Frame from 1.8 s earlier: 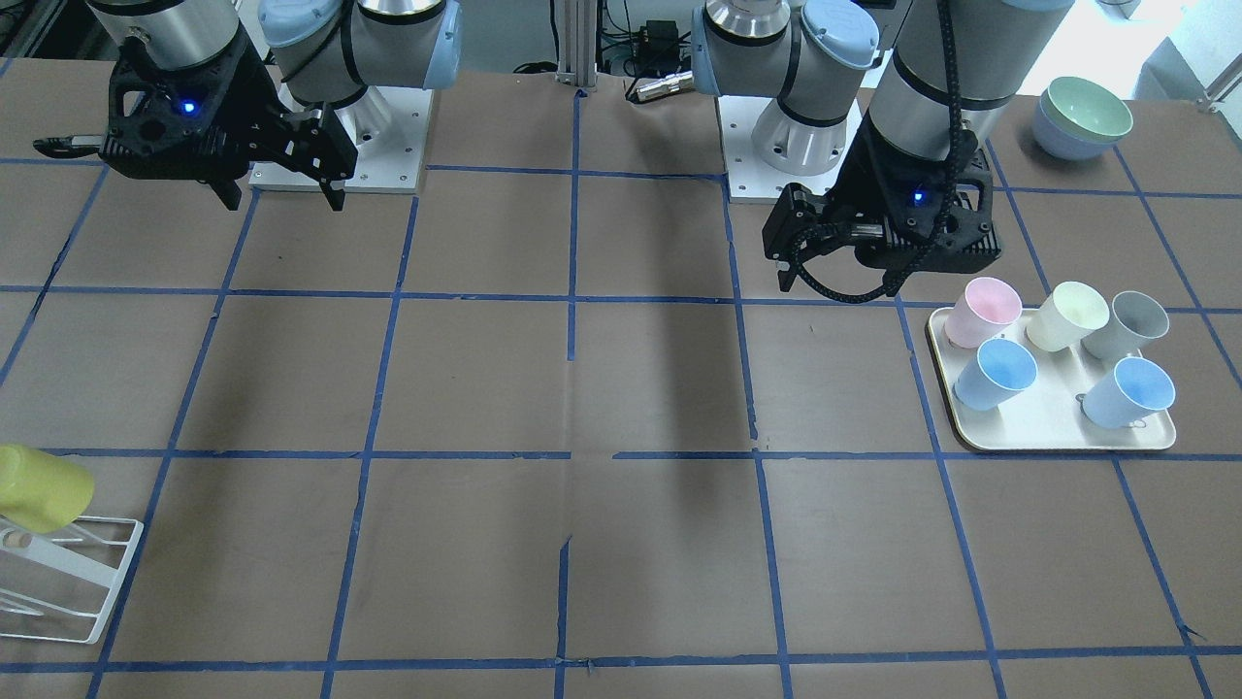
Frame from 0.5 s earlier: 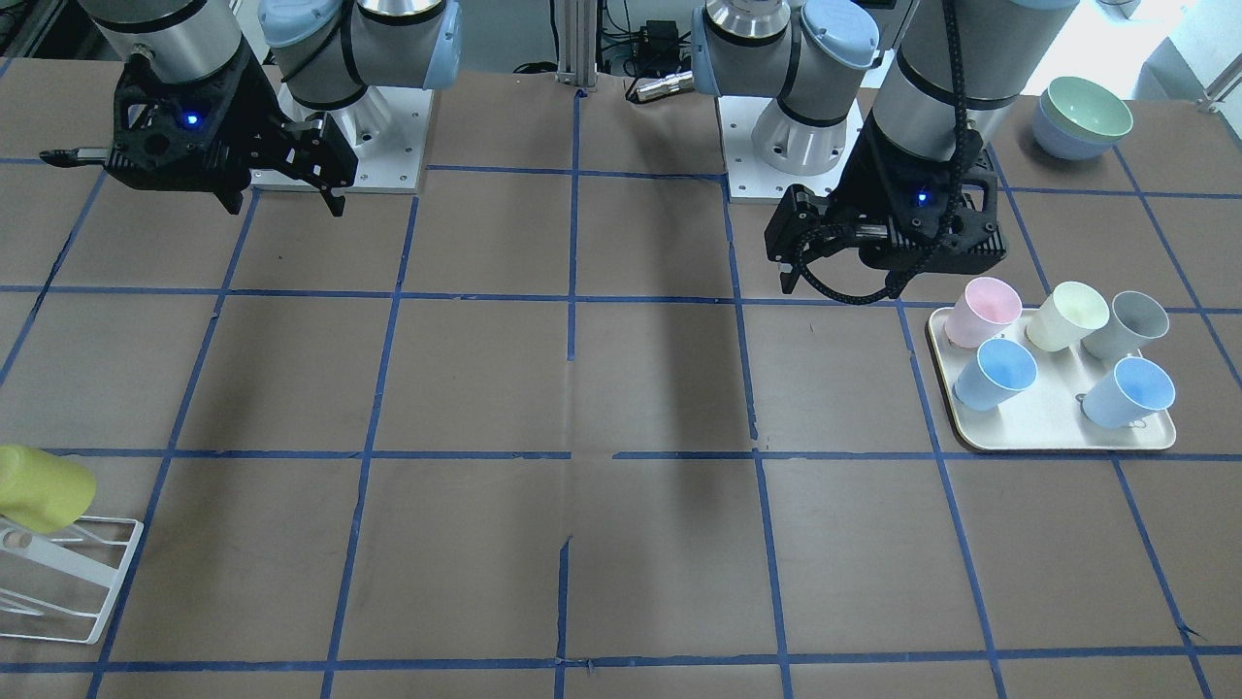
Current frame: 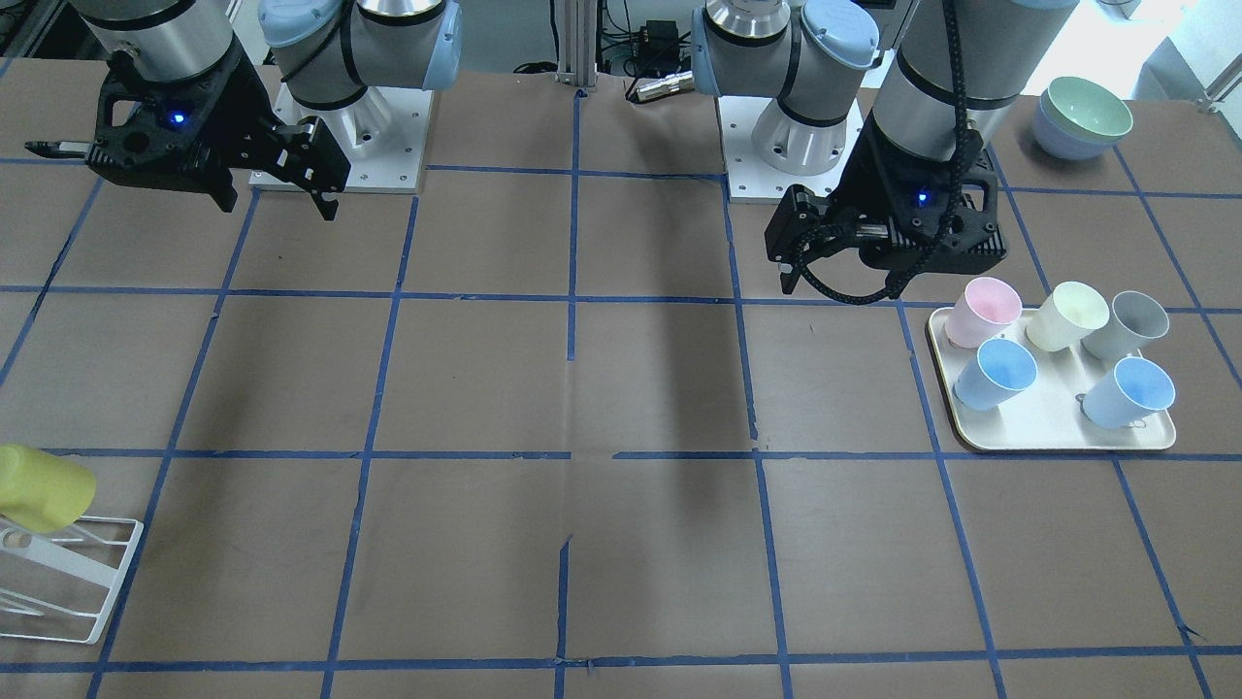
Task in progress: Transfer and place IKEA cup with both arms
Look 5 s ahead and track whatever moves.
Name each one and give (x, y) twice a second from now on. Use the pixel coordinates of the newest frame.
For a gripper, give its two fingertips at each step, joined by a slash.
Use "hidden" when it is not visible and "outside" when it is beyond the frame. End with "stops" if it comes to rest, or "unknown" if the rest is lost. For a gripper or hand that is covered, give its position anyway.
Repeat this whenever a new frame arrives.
robot's right gripper: (327, 213)/(235, 205) (223, 235)/(128, 225) (113, 294)/(12, 294) (44, 362)/outside (38, 410)/outside (53, 425)/outside (59, 434)/outside (64, 451)/outside (62, 455)/outside (56, 459)/outside (47, 456)/outside

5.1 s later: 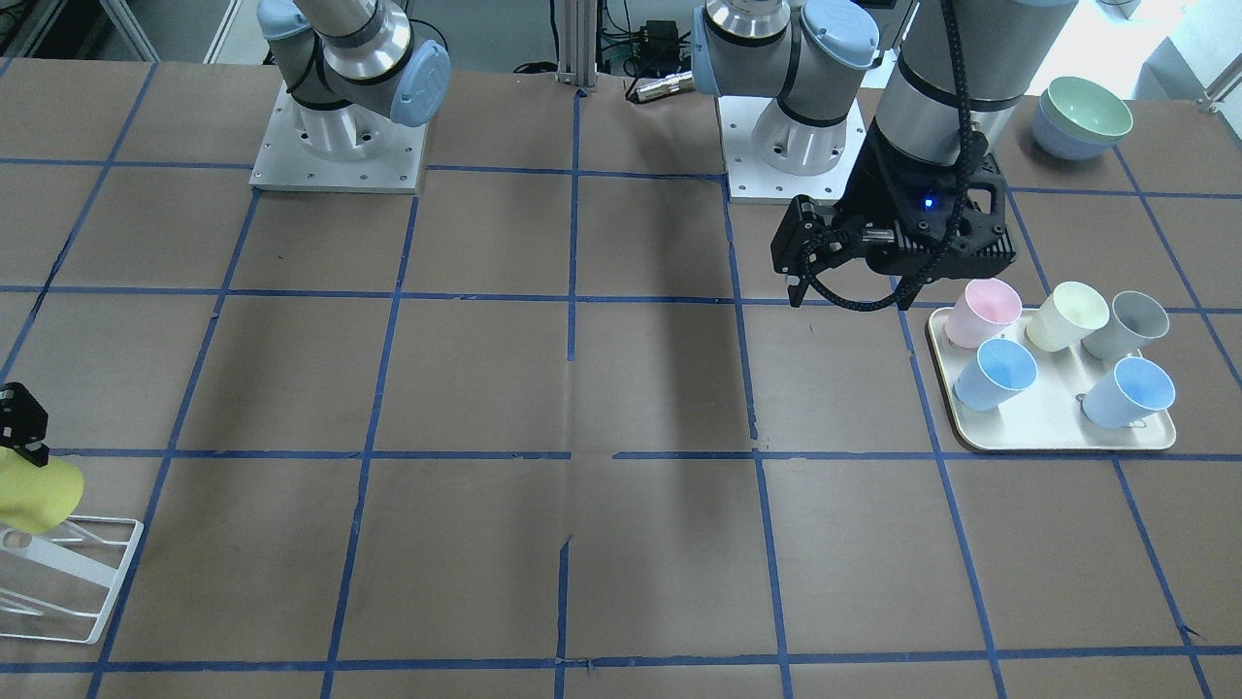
yellow cup: (25, 487) (13, 467) (23, 434) (48, 393) (73, 352) (256, 306) (459, 258) (584, 223) (603, 204) (622, 185) (627, 181)
robot's left gripper: (894, 304)/(798, 300) (894, 304)/(797, 300) (894, 304)/(797, 300) (893, 305)/(797, 302) (887, 308)/(794, 301) (890, 306)/(812, 295) (867, 305)/(818, 286) (830, 308)/(807, 283) (735, 254)/(727, 198) (715, 208)/(717, 128) (688, 179)/(688, 88)
robot's right gripper: (43, 455)/outside (25, 432)/outside outside outside (73, 316)/outside (336, 297)/(275, 323) (523, 228)/(474, 267) (593, 159)/(561, 215) (603, 144)/(596, 199) stops

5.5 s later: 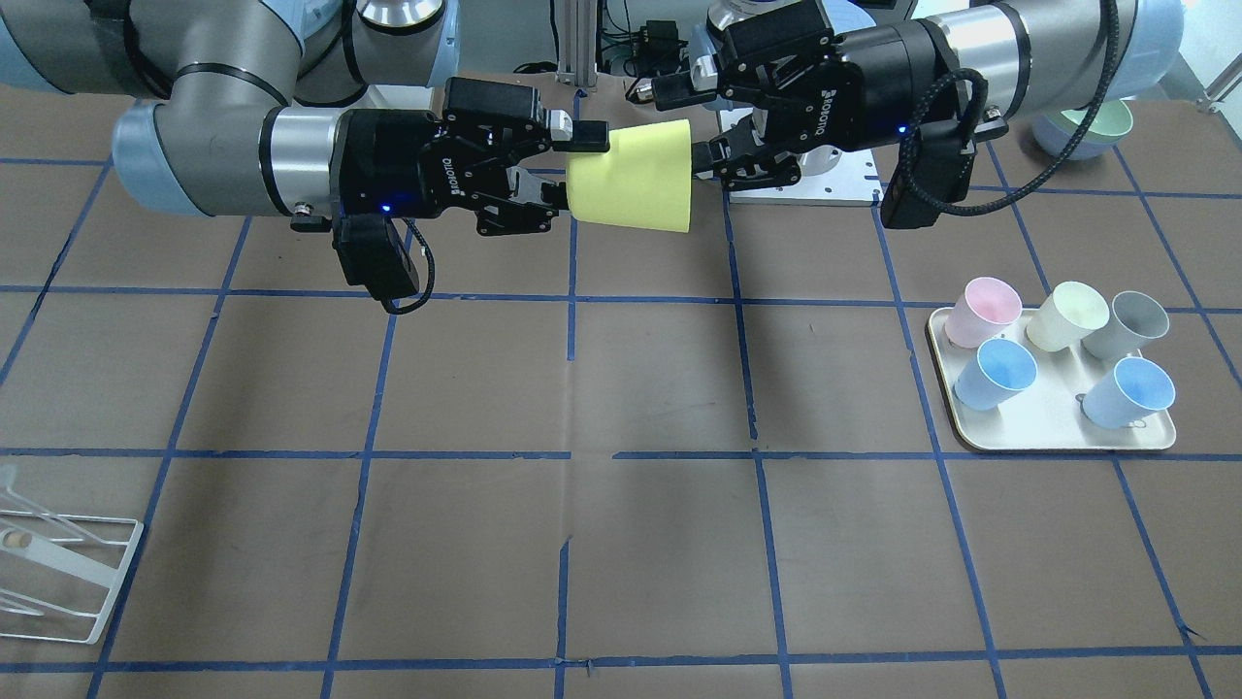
yellow cup: (631, 177) (631, 177) (631, 174) (631, 171) (645, 188) (720, 232) (875, 279) (1030, 326) (1122, 360) (1086, 370) (1056, 379)
robot's left gripper: (662, 168)/(658, 87) (655, 153)/(652, 123) (653, 140)/(653, 137) (653, 138)/(653, 136) (654, 138)/(654, 136) (709, 224)/(708, 223) (871, 303)/(869, 303) (1045, 332)/(1043, 332) (1112, 350)/(1111, 350) (1088, 377)/(1086, 377) (1051, 379)/(1048, 379)
robot's right gripper: (609, 141)/(608, 192) (610, 140)/(609, 191) (610, 139)/(609, 191) (606, 137)/(605, 196) (581, 138)/(584, 210) (501, 181)/(515, 245) (501, 223)/(483, 265) (473, 238)/(424, 252) (436, 244)/(362, 234) (381, 255)/(299, 236) (363, 251)/(273, 246)

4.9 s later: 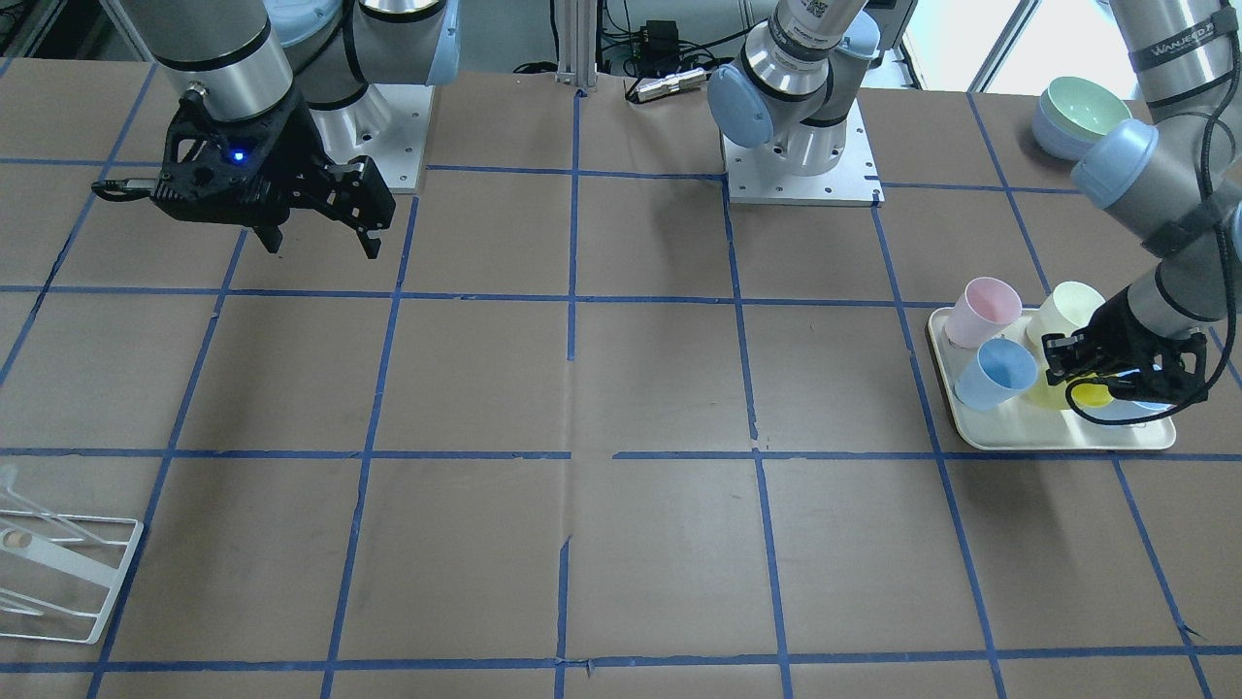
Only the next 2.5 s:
robot's left gripper: (1053, 380)/(1051, 380) (1084, 373)/(1046, 371) (1147, 345)/(1069, 337) (1073, 315)/(985, 315) (931, 261)/(841, 259) (903, 240)/(816, 243)
robot's right gripper: (370, 250)/(280, 245) (333, 251)/(245, 243) (352, 246)/(265, 236) (356, 243)/(268, 234) (354, 235)/(265, 226) (356, 233)/(267, 225)

